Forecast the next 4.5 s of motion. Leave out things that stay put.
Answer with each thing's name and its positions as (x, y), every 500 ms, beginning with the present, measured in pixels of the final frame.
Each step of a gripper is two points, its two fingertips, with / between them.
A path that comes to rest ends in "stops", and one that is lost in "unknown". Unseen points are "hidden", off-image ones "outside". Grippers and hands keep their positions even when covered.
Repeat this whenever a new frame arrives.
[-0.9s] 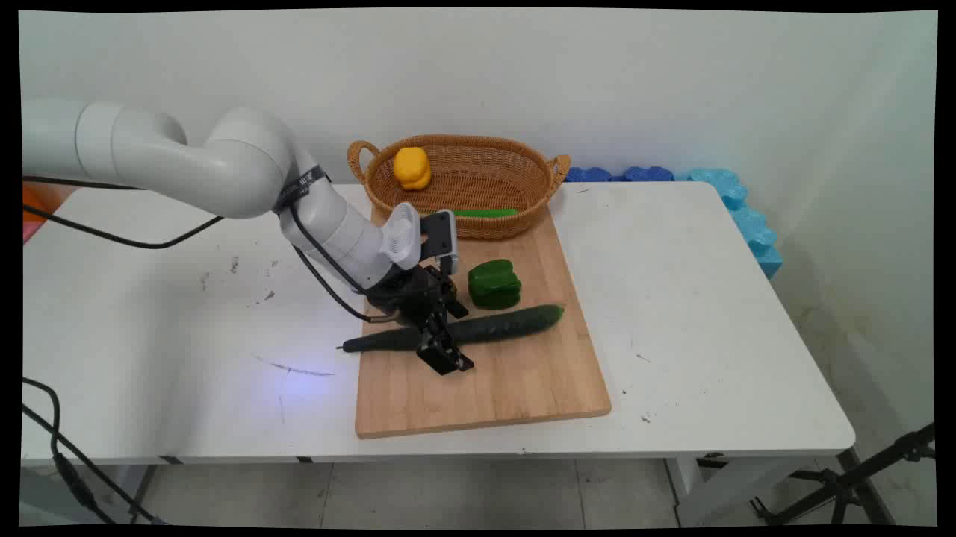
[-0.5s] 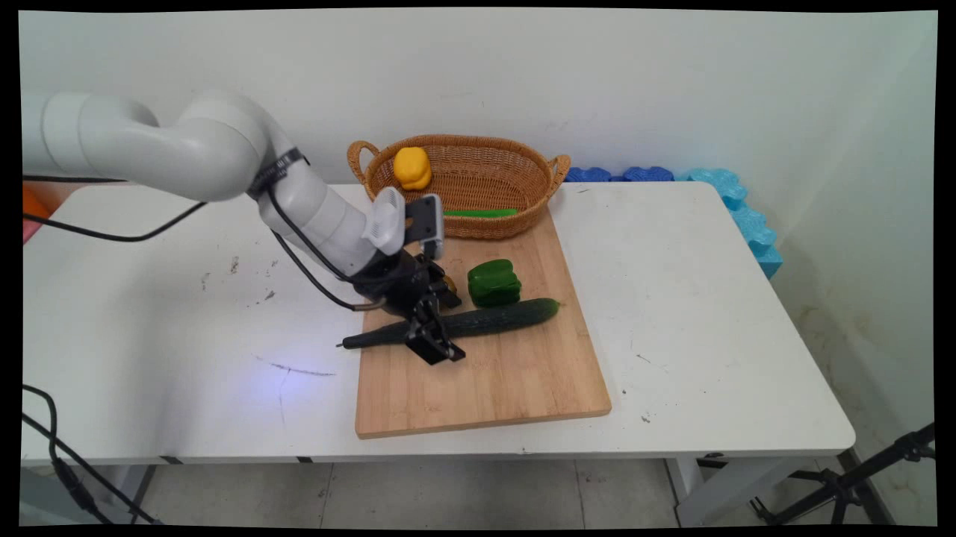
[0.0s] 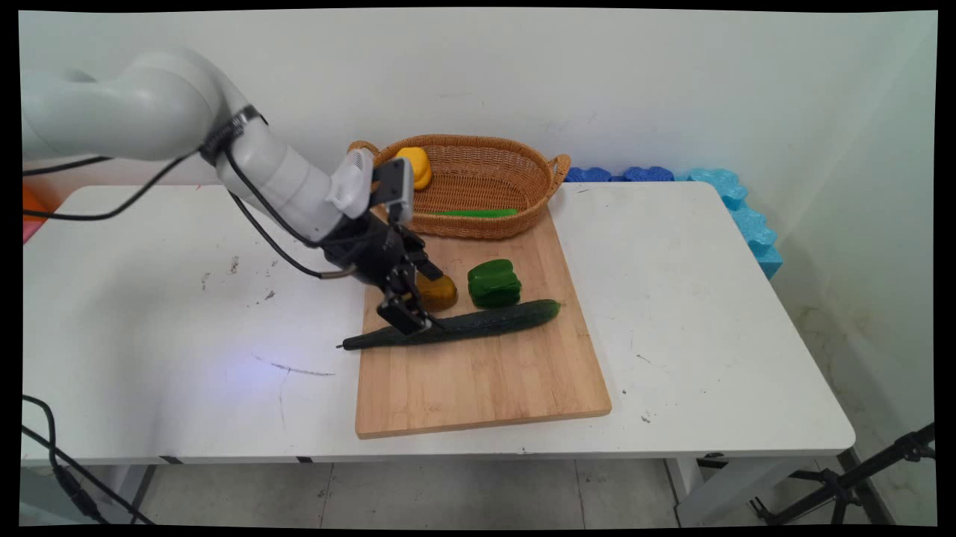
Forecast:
brown potato: (427, 292) (427, 292) (427, 292) (427, 292) (427, 292) (427, 292) (434, 276) (445, 252) (467, 196) (478, 161)
black robot gripper: (427, 325)/(439, 276) (413, 290)/(417, 240) (408, 283)/(413, 232) (413, 286)/(418, 239) (425, 294)/(426, 254) (437, 303)/(435, 269) (448, 289)/(444, 258) (458, 263)/(452, 235) (481, 208)/(475, 180) (492, 172)/(486, 147)

